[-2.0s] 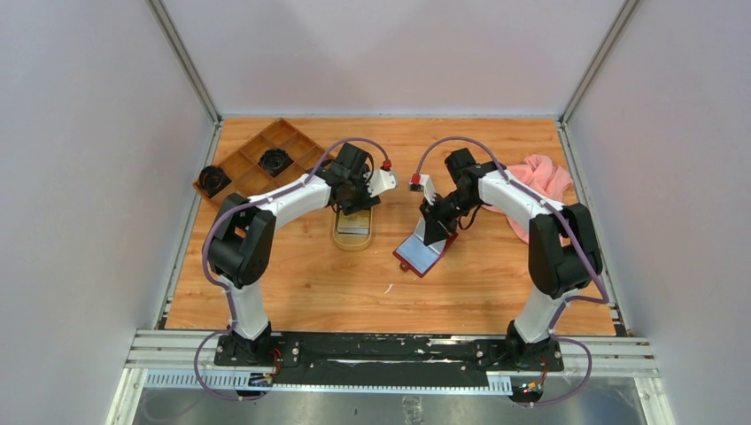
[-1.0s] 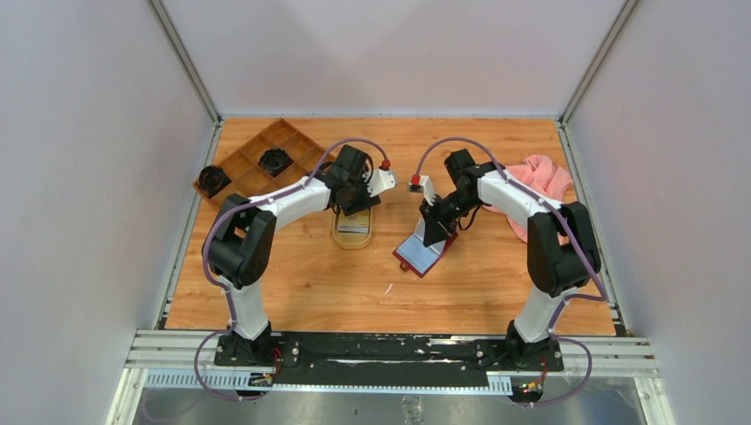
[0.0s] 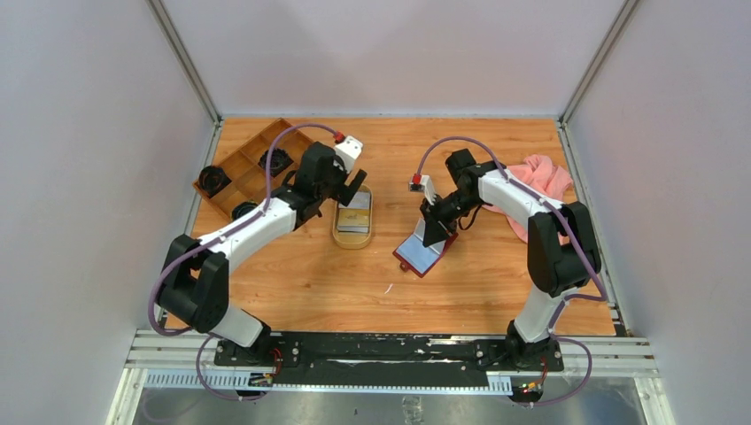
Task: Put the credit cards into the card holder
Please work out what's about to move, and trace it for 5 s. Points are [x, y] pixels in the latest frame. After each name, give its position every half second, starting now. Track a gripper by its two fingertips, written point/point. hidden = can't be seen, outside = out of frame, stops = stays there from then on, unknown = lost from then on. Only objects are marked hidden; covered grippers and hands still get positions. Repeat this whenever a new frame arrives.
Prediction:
yellow oval tray with cards: [353, 217] [353, 217] [353, 222] [352, 229] [351, 236] stops
robot's left gripper: [321, 168]/[350, 185] [319, 194]/[339, 200] [334, 208]/[340, 210] [338, 216]/[339, 217] [339, 225]/[342, 228] [322, 190]/[346, 206] [321, 201]/[349, 205] [332, 223]/[351, 217] [335, 225]/[353, 216] stops
robot's right gripper: [424, 244]/[425, 243] [423, 245]/[423, 244] [423, 245]/[423, 244] [422, 245]/[423, 244] [421, 245]/[421, 244] [419, 239]/[420, 237] [396, 209]/[396, 207] [373, 211]/[374, 208] [371, 211]/[372, 209] [368, 215]/[370, 212] [370, 207]/[373, 203]

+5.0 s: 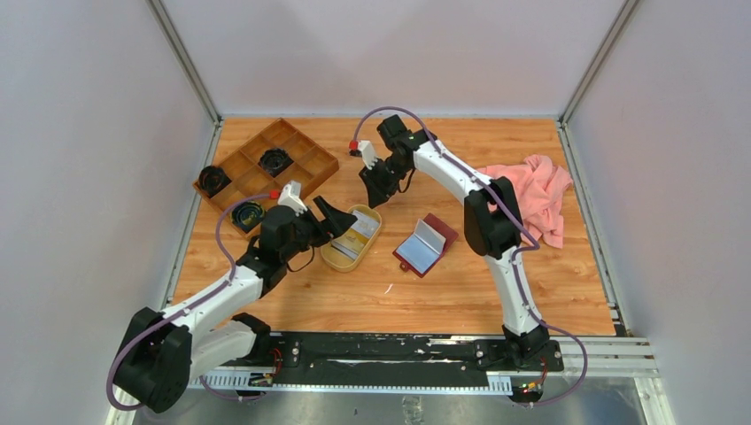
robot's left gripper: [337, 226]/[355, 217] [339, 227]/[356, 218] [344, 235]/[359, 225] [346, 245]/[361, 232] stops
robot's right gripper: [370, 207]/[373, 203] [372, 215]/[374, 212] [372, 227]/[374, 225] [368, 225]/[370, 223] stops

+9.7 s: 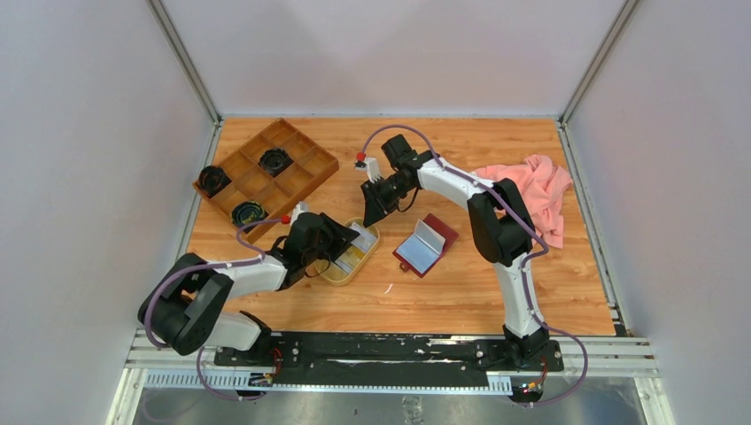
robot's left gripper: [350, 242]/[357, 233] [351, 236]/[358, 228] [349, 242]/[359, 229] [352, 239]/[361, 227] [351, 235]/[360, 224] [327, 213]/[346, 207] [290, 226]/[316, 221] [277, 241]/[305, 234] [279, 243]/[306, 236] [283, 244]/[309, 237] [287, 244]/[312, 237]
robot's right gripper: [364, 226]/[367, 224] [363, 226]/[366, 224] [363, 227]/[366, 224] [363, 227]/[365, 225] [363, 227]/[365, 225] [365, 221]/[369, 212] [356, 243]/[362, 227] stops

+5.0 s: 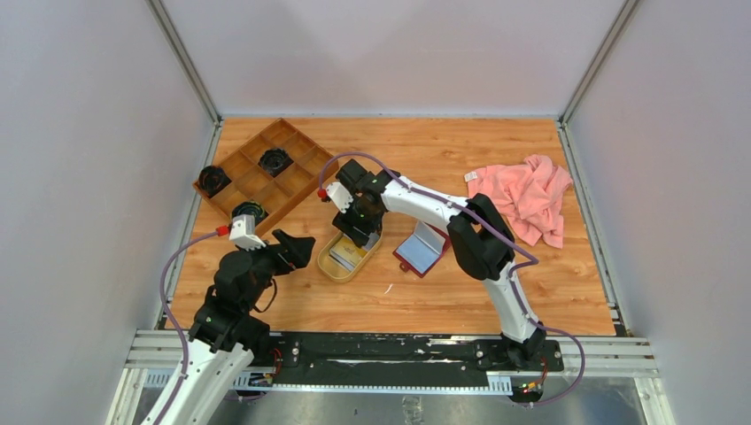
robot's left gripper: [287, 244]/[312, 237] [304, 245]/[323, 238] [316, 243]/[328, 234] [323, 243]/[333, 236] [331, 241]/[339, 236] [335, 240]/[342, 236] [336, 239]/[343, 235] [337, 241]/[343, 236] [340, 251]/[345, 245] stops

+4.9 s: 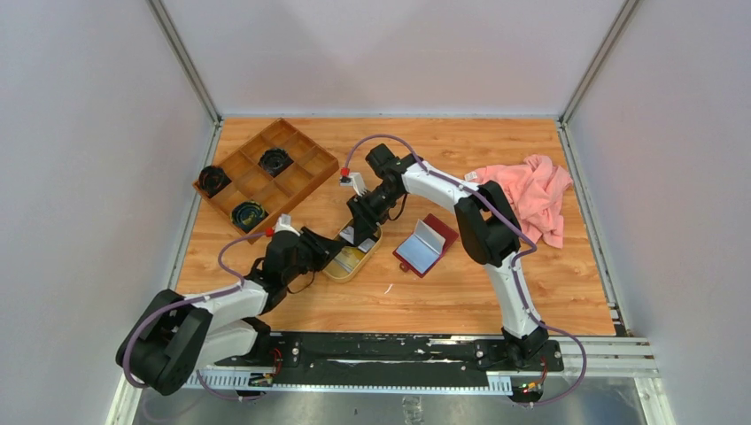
black credit card: [360, 241] [360, 241] [360, 241] [360, 241] [353, 242] [354, 242] [372, 241] [391, 241] [402, 241] [407, 246] [408, 247]
robot's left gripper: [340, 248]/[343, 243] [341, 246]/[344, 241] [344, 244]/[347, 239] [346, 236]/[346, 236] [339, 245]/[339, 245] [336, 242]/[336, 242] [346, 237]/[346, 237] [380, 236]/[380, 236] [391, 235]/[391, 235] [396, 240]/[396, 240] [398, 242]/[398, 242]
robot's right gripper: [356, 243]/[362, 237] [356, 243]/[362, 237] [356, 243]/[361, 237] [356, 243]/[361, 237] [359, 239]/[366, 232] [358, 240]/[366, 228] [390, 221]/[394, 200] [413, 244]/[412, 232] [407, 238]/[405, 231] stops

